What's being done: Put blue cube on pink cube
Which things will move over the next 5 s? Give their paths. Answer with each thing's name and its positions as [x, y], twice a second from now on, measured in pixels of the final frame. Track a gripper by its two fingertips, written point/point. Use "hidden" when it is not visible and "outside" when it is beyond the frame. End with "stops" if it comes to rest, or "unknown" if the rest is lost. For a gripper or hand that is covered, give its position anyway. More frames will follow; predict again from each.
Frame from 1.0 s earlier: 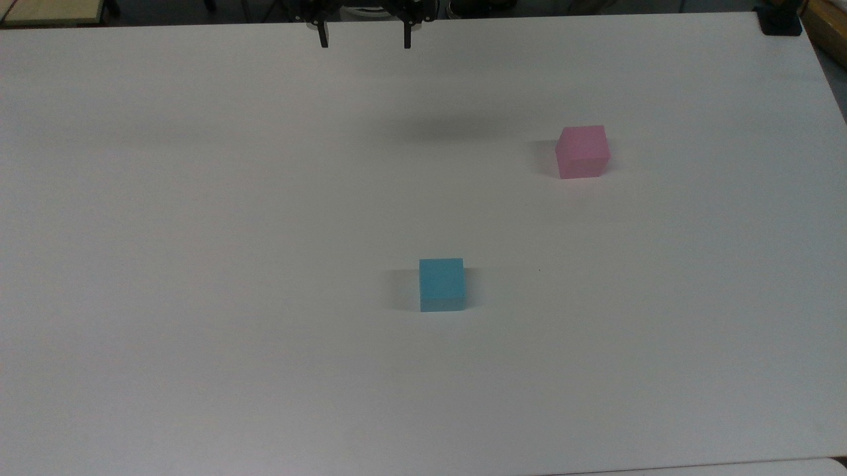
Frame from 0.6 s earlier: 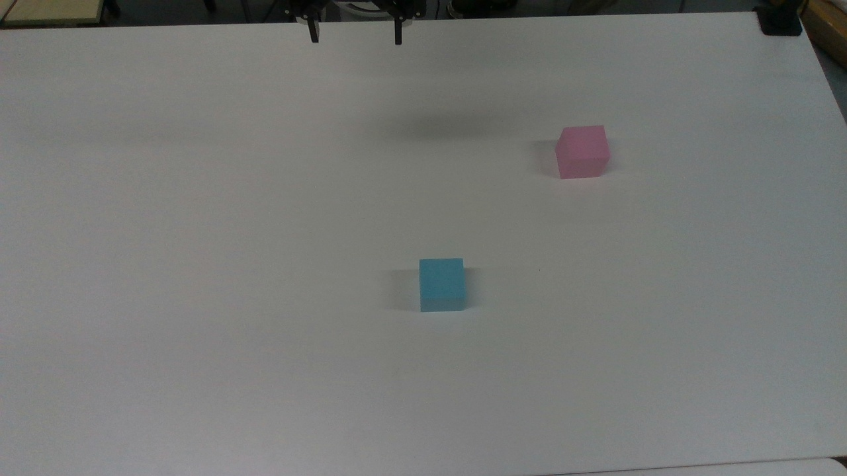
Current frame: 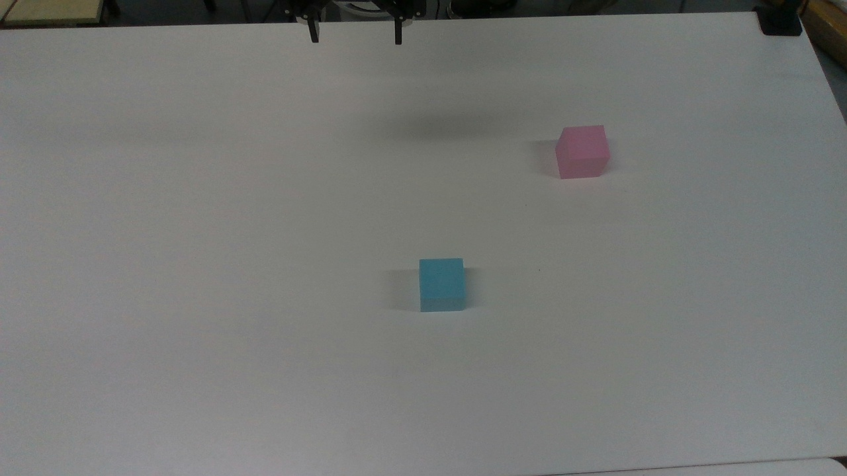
blue cube: [442, 284] [442, 284] [442, 284] [442, 284] [442, 284] [442, 284] [441, 286] [435, 263] [425, 219] [451, 188] [557, 137]
gripper: [321, 37]/[396, 39] [329, 65]/[403, 66] [357, 142]/[430, 141] [400, 228]/[466, 228] [412, 262]/[472, 260] [411, 279]/[470, 280] [421, 288]/[461, 289] [419, 280]/[461, 281] [405, 220]/[451, 222] [393, 189]/[442, 192] [530, 148]/[580, 148]

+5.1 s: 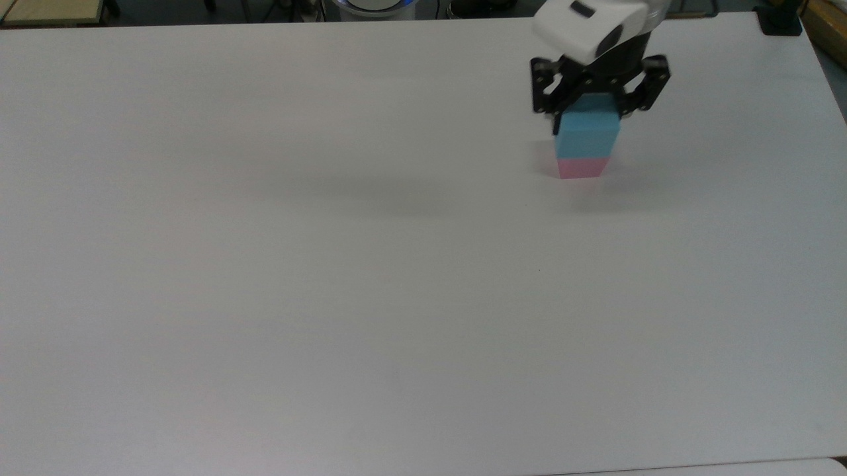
blue cube: [588, 123] [643, 40] [619, 86] [602, 115] [595, 129] [588, 131] stops
gripper: [556, 130]/[605, 130] [615, 46]/[661, 45] [591, 97]/[631, 96] [582, 122]/[620, 120] [575, 136]/[612, 133] [565, 132]/[619, 129] [563, 125]/[618, 123] [571, 58]/[632, 60] outside outside outside

